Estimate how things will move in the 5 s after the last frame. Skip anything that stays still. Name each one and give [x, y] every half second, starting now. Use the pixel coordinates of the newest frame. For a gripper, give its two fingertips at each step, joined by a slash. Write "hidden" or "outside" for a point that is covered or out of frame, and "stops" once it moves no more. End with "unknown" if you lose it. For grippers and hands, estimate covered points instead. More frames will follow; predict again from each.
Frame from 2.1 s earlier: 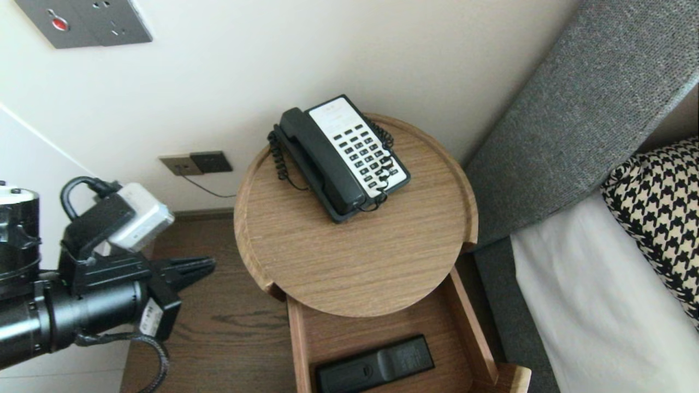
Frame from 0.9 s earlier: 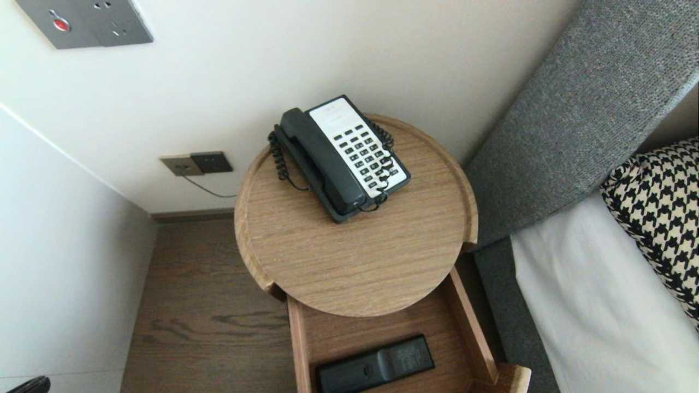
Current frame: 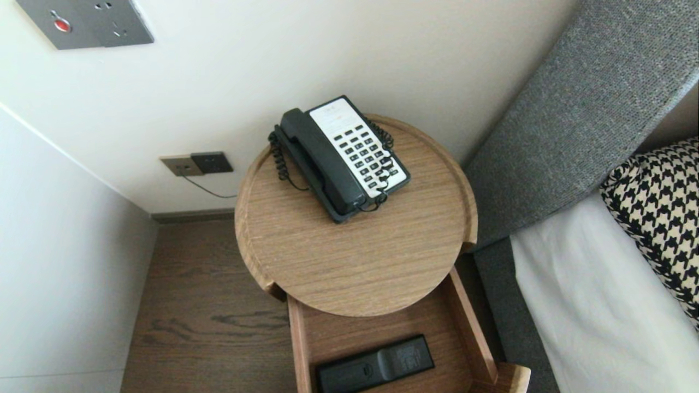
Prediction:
robot's left gripper: outside outside outside outside outside outside outside [133, 377]/[134, 378] [220, 389]/[221, 390] outside outside

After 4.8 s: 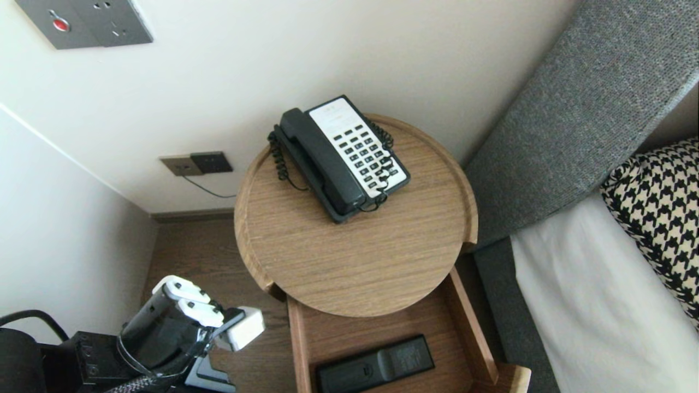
wooden drawer with curved front: [391, 362] [391, 362] [391, 362] [391, 362] [390, 360] [387, 345] [377, 305] [368, 269] [364, 257] stops
black remote control: [375, 365] [375, 365] [375, 365] [375, 365] [374, 362] [370, 347] [364, 321] hidden hidden hidden hidden
robot's left gripper: outside outside outside outside outside outside [301, 378]/[302, 378] [300, 331]/[301, 331] [300, 319]/[301, 319] [288, 332]/[289, 332] [236, 356]/[237, 356]

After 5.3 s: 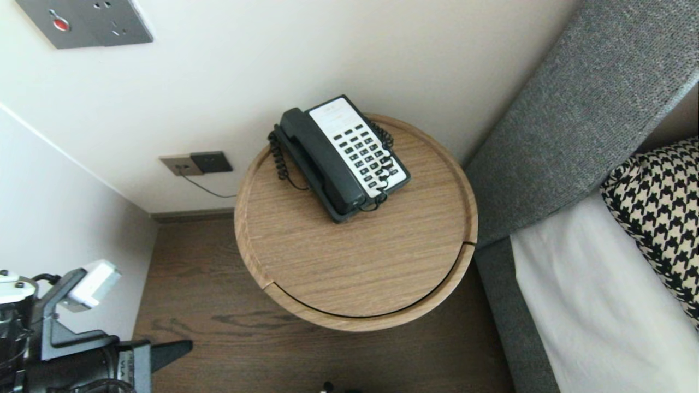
robot's left gripper: [192, 347]/[193, 347] [88, 339]/[89, 339] [42, 381]/[44, 381] outside outside outside outside outside outside stops

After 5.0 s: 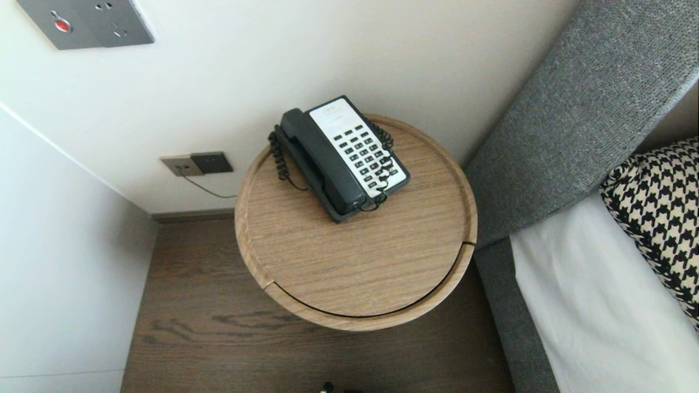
robot's right gripper: outside outside outside outside outside outside outside [619, 157]/[621, 157] [488, 218]/[490, 218] [410, 266]/[412, 265] [377, 293]/[379, 292]

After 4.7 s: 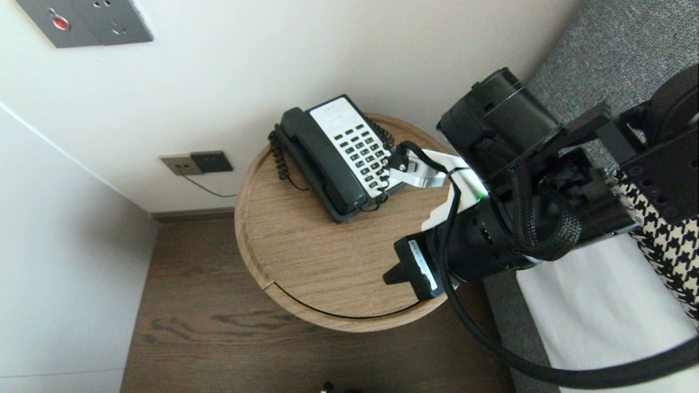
wooden drawer with curved front: [364, 257] [364, 257] [364, 257] [364, 257] [364, 257] [364, 257] [364, 257] [364, 257] [367, 267] [373, 292] [377, 308]
robot's right gripper: [387, 279]/[389, 278] [371, 300]/[373, 299] [364, 306]/[366, 305] [384, 299]/[386, 298] [417, 293]/[418, 293] [442, 293]/[444, 292] [441, 284]/[443, 284] [440, 284]/[441, 284] [444, 294]/[445, 294] [462, 318]/[464, 317] [482, 349]/[484, 348]

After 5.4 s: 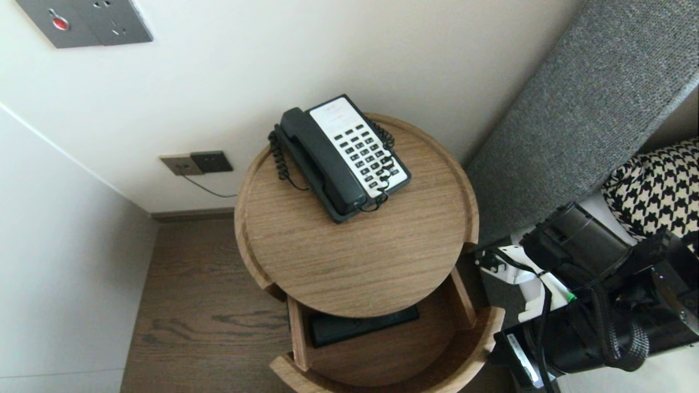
wooden drawer with curved front: [380, 320] [380, 320] [380, 320] [385, 340] [390, 359] [393, 368] stops
black remote control: [364, 320] [364, 320] [364, 320] [369, 341] [375, 361] [377, 370] stops
robot's right gripper: [492, 358]/[494, 358] [482, 339]/[484, 339] [462, 339]/[464, 338] [472, 367]/[474, 366] outside outside outside [506, 389]/[508, 388] [510, 368]/[511, 367] [526, 374]/[527, 373] [524, 391]/[525, 389]

